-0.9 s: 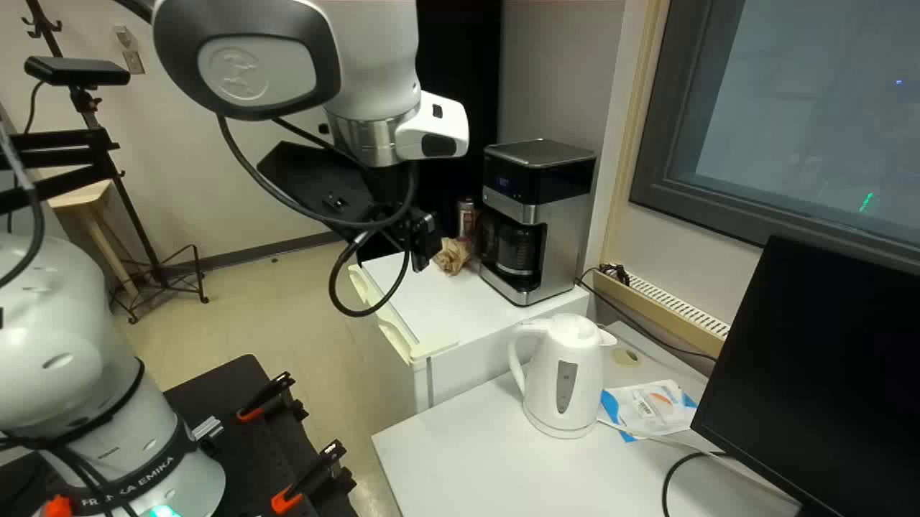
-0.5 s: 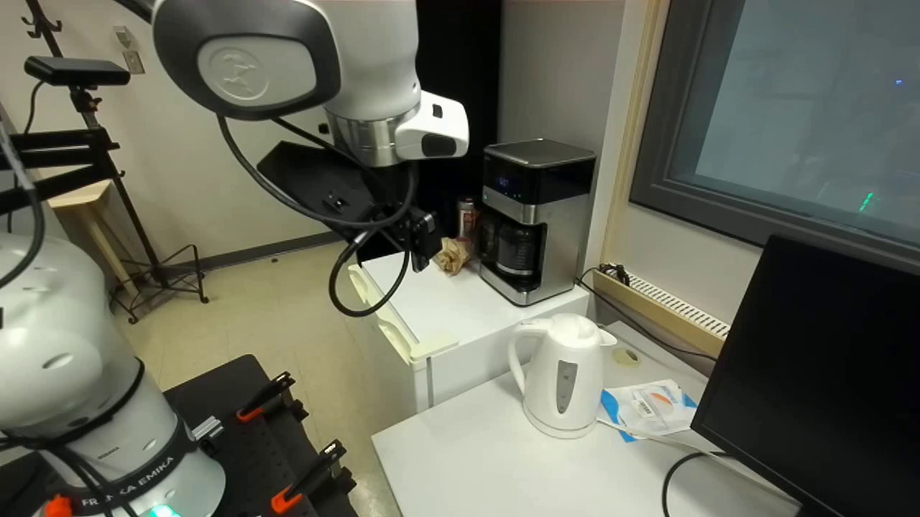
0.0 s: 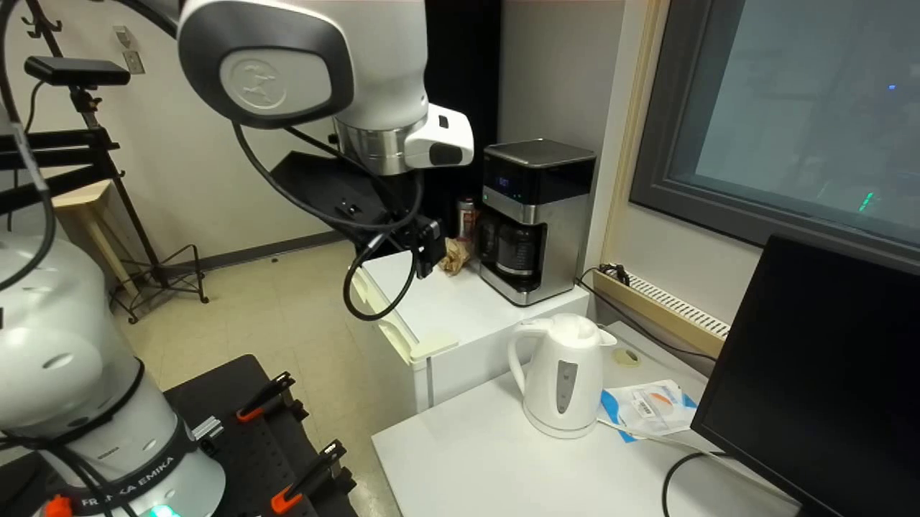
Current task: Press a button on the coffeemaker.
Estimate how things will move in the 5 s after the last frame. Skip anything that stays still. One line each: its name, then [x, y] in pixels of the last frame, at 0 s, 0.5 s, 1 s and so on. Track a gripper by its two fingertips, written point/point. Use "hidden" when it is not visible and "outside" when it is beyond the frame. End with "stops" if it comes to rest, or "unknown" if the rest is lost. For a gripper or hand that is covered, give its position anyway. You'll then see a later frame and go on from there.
gripper: [425, 275]/[380, 245] [453, 280]/[406, 261] [470, 266]/[449, 265] [486, 250]/[485, 250] [502, 232]/[501, 233] [511, 218]/[510, 218] [509, 212]/[508, 212] [514, 210]/[514, 210] [516, 210]/[515, 211] [507, 209]/[506, 209] [487, 205]/[486, 206]

